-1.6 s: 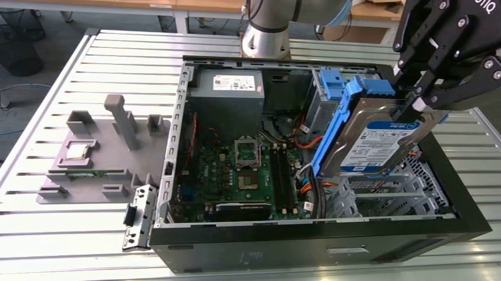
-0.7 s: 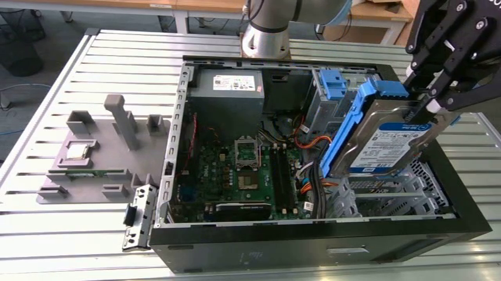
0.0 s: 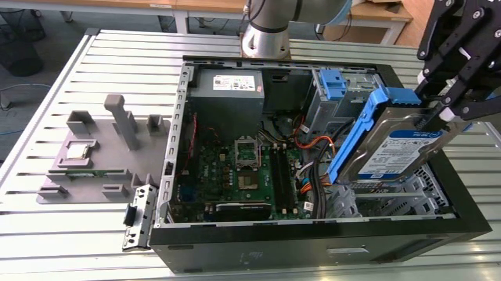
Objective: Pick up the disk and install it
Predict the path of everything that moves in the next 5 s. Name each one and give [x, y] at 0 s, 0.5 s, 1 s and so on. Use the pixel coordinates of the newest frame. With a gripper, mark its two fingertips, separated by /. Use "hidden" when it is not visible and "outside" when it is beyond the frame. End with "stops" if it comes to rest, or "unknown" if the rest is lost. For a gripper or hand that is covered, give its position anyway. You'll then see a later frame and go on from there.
hard disk in blue caddy: [398, 141] [404, 144] [409, 147] [415, 148] [420, 149] [426, 150] [425, 150] [423, 150] [423, 151] stops
gripper: [410, 107]/[421, 126] [416, 110]/[427, 129] [424, 114]/[435, 133] [431, 116]/[443, 135] [440, 117]/[452, 136] [444, 118]/[456, 136] [442, 119]/[454, 138] [440, 119]/[451, 138] [440, 119]/[451, 138] [439, 122]/[450, 140] [438, 123]/[449, 141]

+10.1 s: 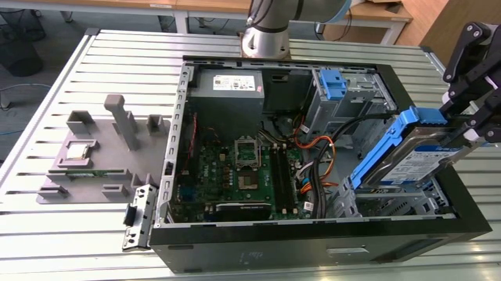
hard disk in blue caddy: [418, 154] [417, 155] [416, 157] [414, 159] [413, 160] [411, 162] [407, 166] [403, 170] [399, 174] [396, 177] [393, 180]
gripper: [435, 124]/[445, 142] [434, 125]/[444, 143] [432, 127]/[442, 145] [429, 131]/[439, 148] [428, 131]/[438, 149] [426, 133]/[436, 151] [422, 138]/[431, 155] [418, 143]/[426, 160] [414, 147]/[422, 165] [410, 152]/[418, 169] [407, 156]/[414, 173]

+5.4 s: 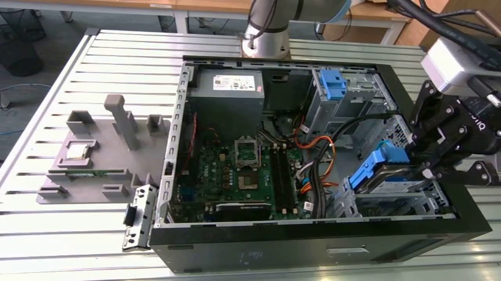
hard disk in blue caddy: [391, 182] [388, 184] [387, 184] [387, 184] [380, 192] [373, 200] stops
gripper: [404, 159]/[411, 176] [401, 163]/[408, 180] [400, 163]/[407, 180] [400, 163]/[407, 180] [399, 161]/[409, 182] [400, 161]/[409, 182] [398, 161]/[407, 183] [395, 163]/[403, 184] [394, 164]/[403, 185] [393, 163]/[402, 184] [389, 159]/[397, 179]

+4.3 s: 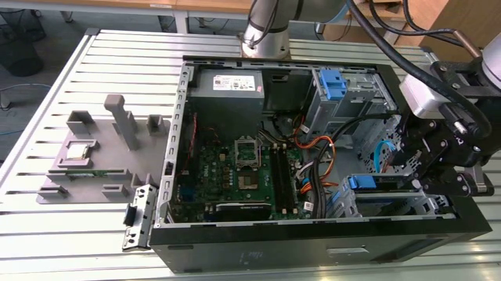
gripper: [394, 164]/[403, 185] [390, 160]/[398, 180] [389, 160]/[397, 180] [389, 160]/[397, 180] [389, 159]/[397, 180] [389, 159]/[397, 180] [391, 156]/[400, 177] [394, 153]/[403, 174] [394, 152]/[403, 173] [393, 149]/[401, 169] [391, 145]/[399, 165]

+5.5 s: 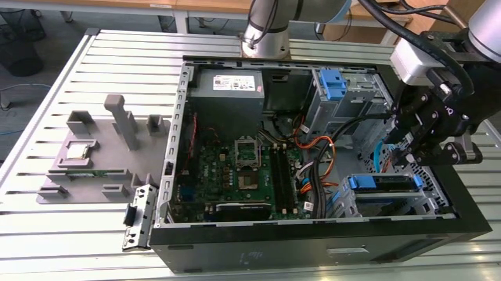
gripper: [390, 143]/[398, 162] [388, 141]/[397, 160] [393, 139]/[401, 159] [398, 139]/[407, 159] [397, 142]/[406, 161] [396, 144]/[405, 163] [396, 144]/[404, 163] [396, 144]/[404, 163] [397, 148]/[402, 160] [398, 150]/[401, 158] [399, 154]/[400, 154]

